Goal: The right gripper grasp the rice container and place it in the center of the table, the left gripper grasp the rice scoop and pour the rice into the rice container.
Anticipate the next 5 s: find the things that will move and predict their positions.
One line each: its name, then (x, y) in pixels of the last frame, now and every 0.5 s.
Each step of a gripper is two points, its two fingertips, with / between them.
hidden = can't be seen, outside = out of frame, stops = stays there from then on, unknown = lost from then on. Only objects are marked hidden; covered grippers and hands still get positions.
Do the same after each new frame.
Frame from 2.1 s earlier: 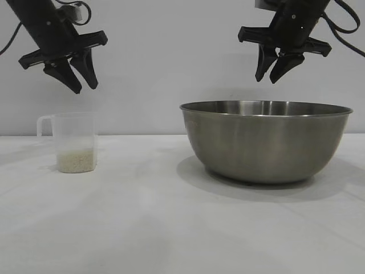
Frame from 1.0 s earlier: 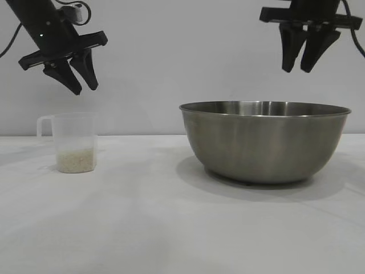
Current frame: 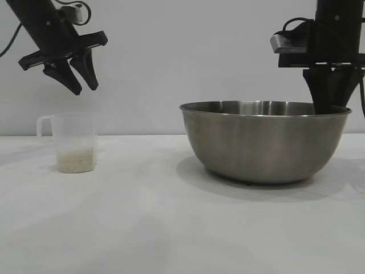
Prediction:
stainless steel bowl: (265, 141) (245, 144) (212, 150) (191, 154) stops
left gripper: (78, 94)/(94, 89) (78, 94)/(94, 89) (78, 94)/(94, 89) (78, 94)/(94, 89) (78, 94)/(94, 89) (78, 93)/(94, 89) (77, 87)/(93, 82) (70, 55)/(87, 52) (61, 13)/(81, 11) (76, 30)/(95, 20) (72, 36)/(91, 24)
right gripper: (324, 120)/(335, 120) (306, 120)/(315, 120) (267, 97)/(283, 97) (253, 66)/(277, 66) (299, 42)/(328, 42) outside outside outside outside outside outside

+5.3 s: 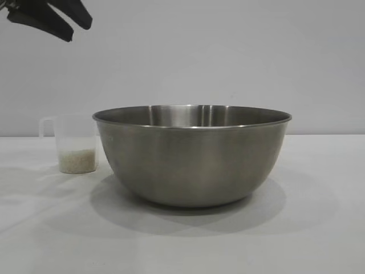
clear plastic measuring cup: (73, 142) (73, 142) (73, 142) (73, 142) (73, 142) (73, 142) (74, 141) (76, 140) (97, 81) (129, 54) (149, 57)
left gripper: (70, 39)/(89, 27) (49, 49)/(63, 37) (23, 62)/(29, 50) (22, 107)/(16, 68) (37, 132)/(40, 106) (50, 154)/(60, 139) (53, 145)/(67, 131) (61, 133)/(79, 119) (86, 76)/(90, 60) (129, 31)/(134, 23) (170, 28)/(173, 19)

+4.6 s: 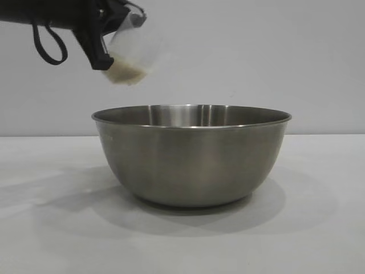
clear plastic measuring cup: (136, 50) (153, 59) (170, 63) (168, 57) (169, 46) (159, 36) (63, 50) (33, 123) (36, 150) stops
left gripper: (139, 23)/(144, 17) (178, 29)/(180, 20) (202, 33)/(206, 24) (200, 29)/(204, 20) (190, 20)/(195, 11) (165, 13)/(172, 5) (52, 43)/(61, 29) (24, 119)/(32, 106) (12, 145)/(22, 130) outside outside

